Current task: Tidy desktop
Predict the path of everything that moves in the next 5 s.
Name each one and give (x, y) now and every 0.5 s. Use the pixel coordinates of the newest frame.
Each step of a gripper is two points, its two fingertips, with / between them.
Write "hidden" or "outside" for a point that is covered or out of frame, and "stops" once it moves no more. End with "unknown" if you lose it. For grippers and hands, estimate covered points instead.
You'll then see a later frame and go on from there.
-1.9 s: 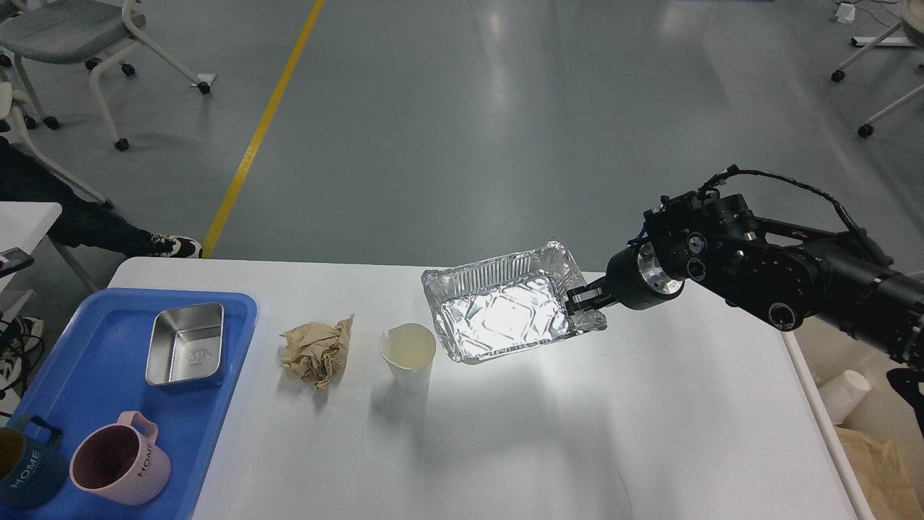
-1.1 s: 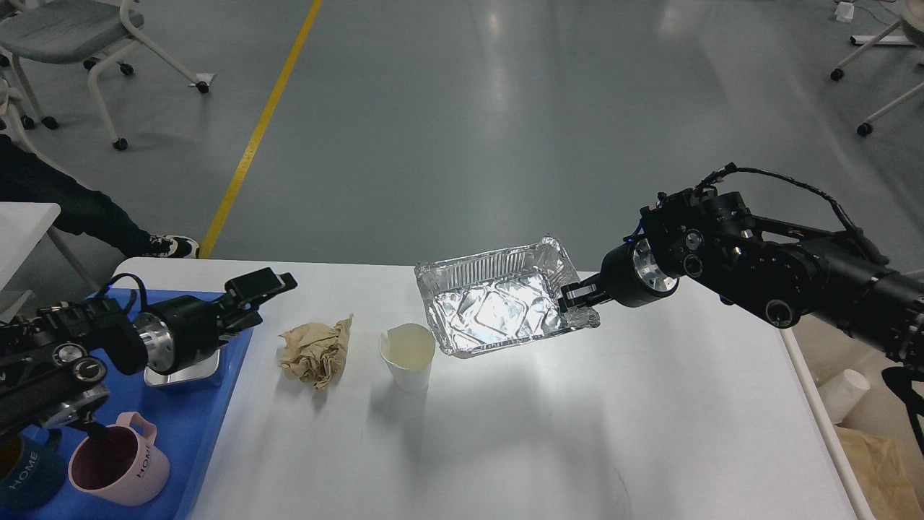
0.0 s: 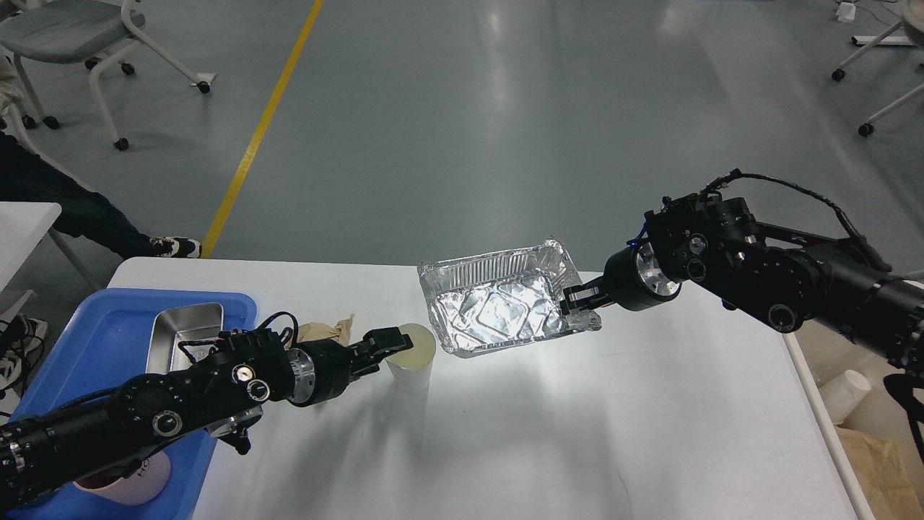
white paper cup: (409, 357) (420, 363) (426, 368) (384, 354) (305, 297) (278, 227) (371, 321) (403, 383) (427, 398) (413, 390) (398, 378)
robot's left gripper: (407, 339)/(377, 359) (407, 351)/(389, 363) (399, 369)/(399, 369) (356, 359)/(356, 359) (255, 297)/(254, 298) (231, 203)/(227, 206) (377, 188)/(377, 188) (383, 197)/(380, 198) (266, 182)/(228, 217) outside (156, 238)/(115, 275)
robot's right gripper: (558, 306)/(558, 306) (558, 311)/(558, 311) (560, 314)/(560, 314) (561, 325)/(561, 325) (564, 317)/(564, 317) (563, 315)/(563, 315) (556, 317)/(556, 317) stops

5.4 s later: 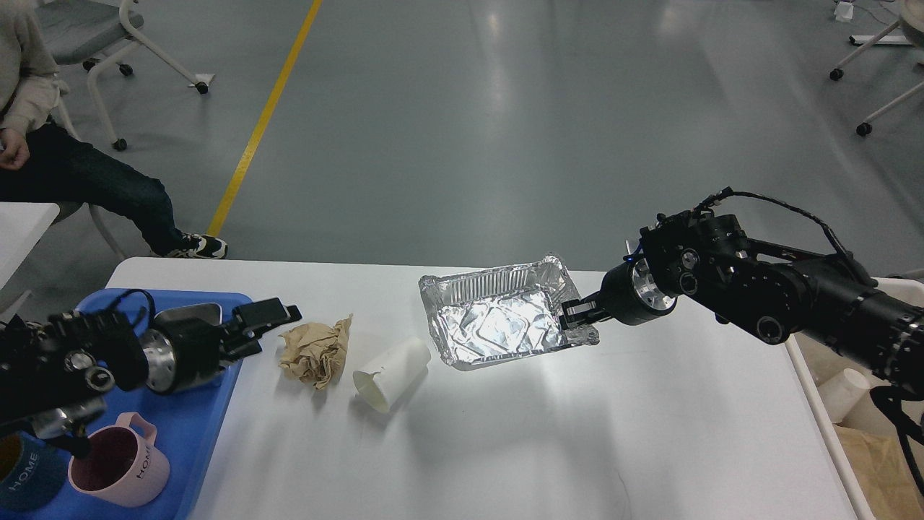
aluminium foil tray: (502, 313) (500, 315) (500, 315) (500, 313) (501, 312) (502, 312) (497, 317) (485, 321) (475, 324) (478, 324) (484, 320)
white paper cup: (391, 374) (404, 386) (410, 389) (409, 387) (413, 384) (380, 372) (257, 334) (165, 266) (286, 197) (425, 237) (473, 276)
robot's left gripper: (301, 315)/(264, 345) (351, 351)/(324, 388) (401, 370)/(377, 409) (417, 366)/(407, 386) (418, 378)/(418, 378) (396, 367)/(396, 367) (259, 329)/(259, 329) (125, 264)/(125, 264) (299, 189)/(299, 189) (441, 240)/(441, 240) (496, 284)/(495, 284)
robot's right gripper: (558, 322)/(558, 322) (556, 323)/(556, 323) (556, 323)/(556, 323) (556, 323)/(556, 323) (557, 321)/(557, 321) (557, 322)/(557, 322) (556, 330)/(556, 330) (542, 331)/(542, 331) stops

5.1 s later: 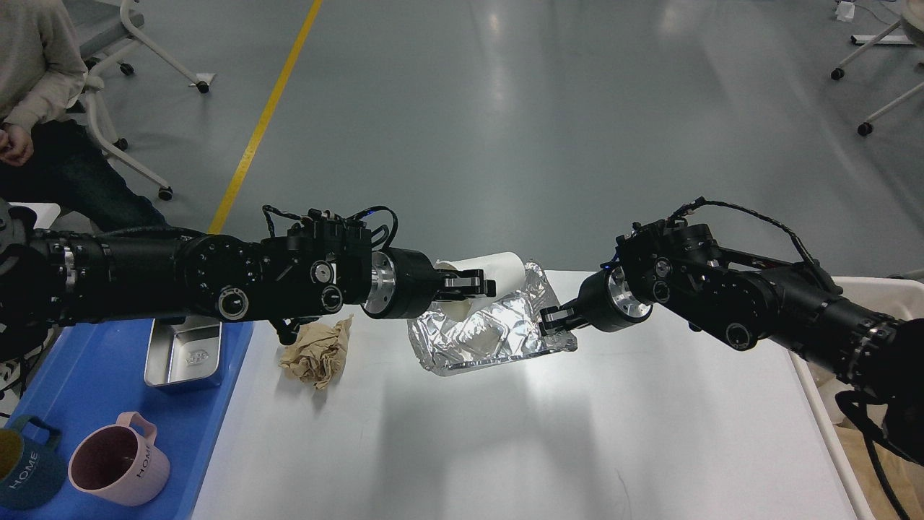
white paper cup: (479, 282) (497, 323) (502, 325) (504, 326) (508, 323) (510, 320) (510, 320) stops
robot's left gripper: (498, 285)/(491, 286) (517, 288)/(468, 294) (499, 244)/(452, 260) (383, 197)/(341, 224) (301, 181)/(262, 213) (11, 183)/outside outside (3, 202)/outside (221, 266)/(184, 302) (288, 322)/(249, 349) (315, 338)/(278, 360)

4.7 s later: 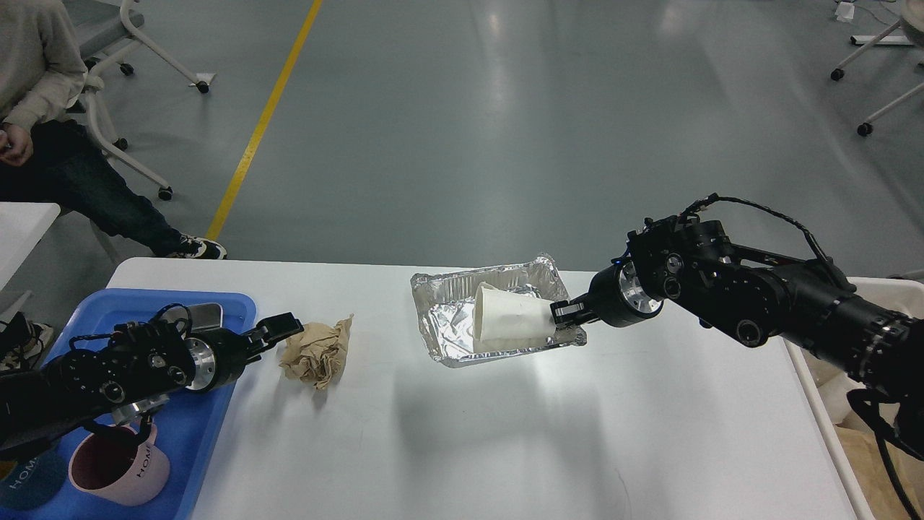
aluminium foil tray: (492, 311) (495, 306) (496, 305) (495, 307) (491, 308) (484, 309) (484, 309) (485, 308) (484, 305) (494, 300) (531, 283)
white paper cup: (514, 318) (517, 314) (518, 312) (516, 314) (513, 315) (506, 315) (506, 315) (506, 314) (503, 312) (513, 310) (548, 294)
crumpled brown paper: (316, 352) (320, 351) (308, 342) (235, 290) (171, 249) (181, 234) (299, 250) (386, 268) (418, 289) (441, 293) (486, 275)
robot's left gripper: (303, 325)/(264, 351) (323, 346)/(305, 356) (326, 348)/(326, 348) (231, 289)/(231, 289) (167, 243)/(167, 245) (156, 236)/(155, 237) (352, 246)/(350, 248) (401, 267)/(398, 268) (428, 282)/(399, 294) (435, 258)/(391, 280) (350, 165)/(330, 214)
robot's right gripper: (548, 322)/(548, 322) (550, 319)/(550, 319) (551, 319)/(551, 319) (550, 321)/(550, 321) (547, 320)/(547, 320) (540, 321)/(540, 321) (542, 320)/(542, 320) (540, 318)/(540, 318) (539, 314)/(539, 314) (544, 311)/(544, 311) (572, 301)/(572, 301)

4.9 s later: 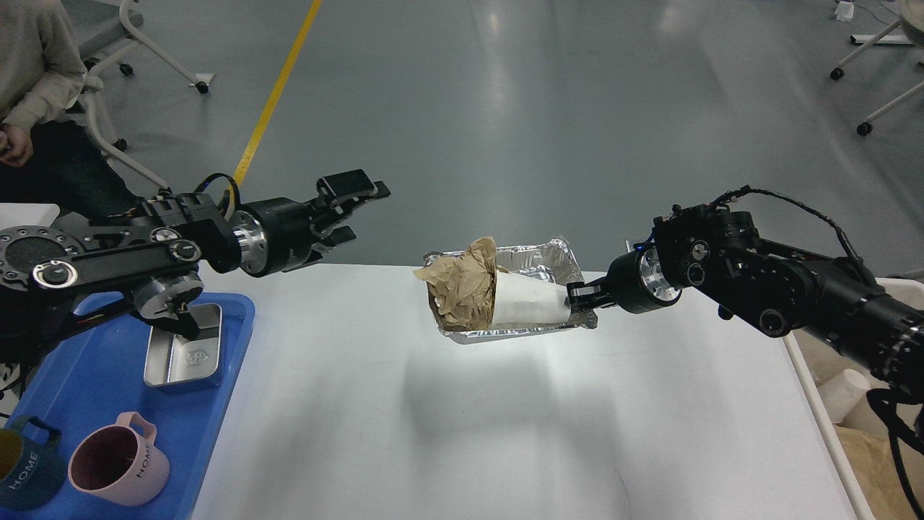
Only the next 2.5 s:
aluminium foil tray: (507, 290) (618, 256) (754, 260) (903, 289) (868, 391) (847, 398)
white paper cup: (525, 300) (631, 269) (767, 268) (914, 292) (862, 399) (841, 400)
crumpled brown paper: (461, 286) (578, 236) (726, 221) (892, 237) hidden hidden
robot's left gripper: (376, 182)/(346, 225) (250, 140)/(272, 200) (199, 169)/(254, 211) (203, 216)/(260, 246) (217, 220)/(270, 252) (188, 212)/(240, 249)
robot's right gripper: (562, 304)/(562, 304) (642, 283)/(642, 283) (809, 268)/(809, 268) outside outside outside

